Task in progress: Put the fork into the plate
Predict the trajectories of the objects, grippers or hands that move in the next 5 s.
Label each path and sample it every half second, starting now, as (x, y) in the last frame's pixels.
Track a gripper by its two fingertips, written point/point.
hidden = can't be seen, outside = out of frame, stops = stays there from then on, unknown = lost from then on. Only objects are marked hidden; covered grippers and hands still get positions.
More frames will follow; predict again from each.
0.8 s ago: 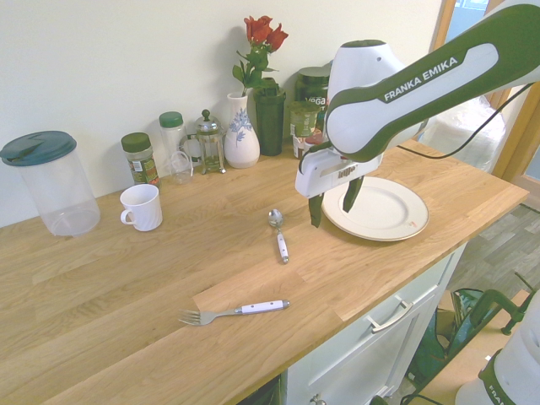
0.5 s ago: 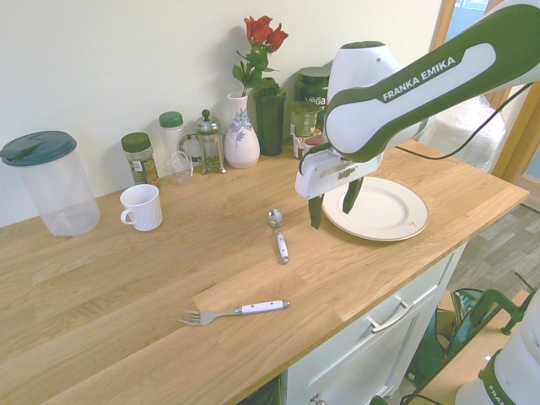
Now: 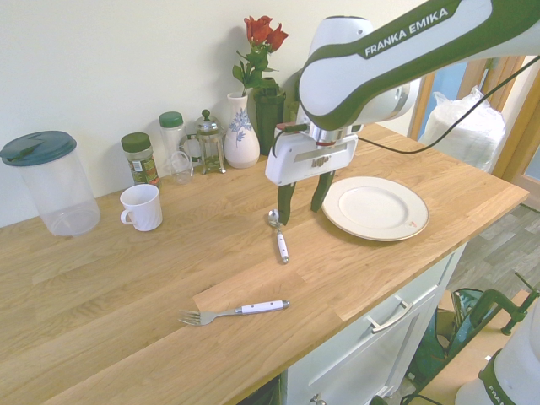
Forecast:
white-handled fork: (236, 311) (236, 311) (236, 311) (236, 311) (237, 311) (238, 309) (243, 271) (251, 215) (294, 182) (333, 179) (361, 185)
robot gripper: (283, 224)/(315, 211) (261, 268)/(287, 245) (259, 308)/(275, 275) (264, 324)/(273, 289) (265, 323)/(270, 296) (268, 317)/(270, 304) (272, 280)/(274, 273) (277, 228)/(280, 221) (316, 197)/(321, 191) (352, 194)/(358, 188) (379, 200)/(383, 194)

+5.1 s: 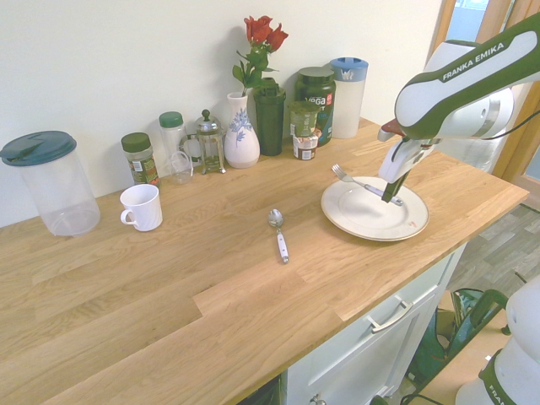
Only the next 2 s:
white-handled fork: (368, 186) (373, 194) (372, 198) stops
robot gripper: (386, 202)/(390, 196) (392, 208)/(396, 202) (391, 213)/(395, 206) stops

